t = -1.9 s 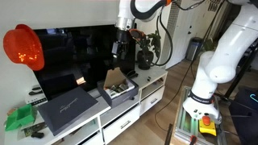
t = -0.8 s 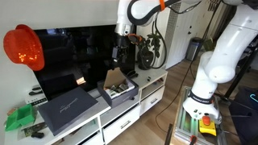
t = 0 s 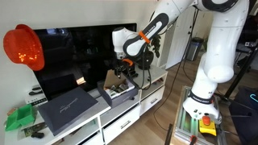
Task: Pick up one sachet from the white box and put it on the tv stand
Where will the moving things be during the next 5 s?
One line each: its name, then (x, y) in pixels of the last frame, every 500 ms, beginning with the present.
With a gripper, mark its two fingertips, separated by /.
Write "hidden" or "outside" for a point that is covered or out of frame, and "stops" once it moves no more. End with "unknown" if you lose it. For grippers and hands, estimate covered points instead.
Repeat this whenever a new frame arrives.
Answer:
gripper: (128, 72)/(120, 78) (129, 74)/(121, 79) (128, 76)/(120, 82) (126, 80)/(118, 85) (124, 83)/(119, 87) (123, 86)/(118, 89) (124, 88)/(119, 92) (122, 89)/(120, 90) (121, 89)/(121, 89) (119, 86)/(119, 86) (117, 82)/(117, 82)

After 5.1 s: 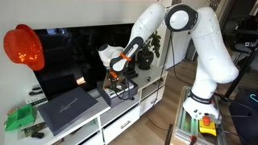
small sachet: (119, 86) (121, 84) (129, 81) (138, 73) (144, 73) (147, 75) (147, 76) (145, 78) (143, 80) (140, 81) (139, 81)
gripper: (117, 81)/(117, 81) (118, 78)/(118, 78) (126, 73)/(126, 73) (135, 68)/(135, 68) (141, 68)/(141, 68) (143, 68)/(143, 68) (145, 69)/(145, 69) (145, 71)/(145, 71) (142, 75)/(142, 75) (139, 78)/(138, 78) (138, 76)/(134, 79)

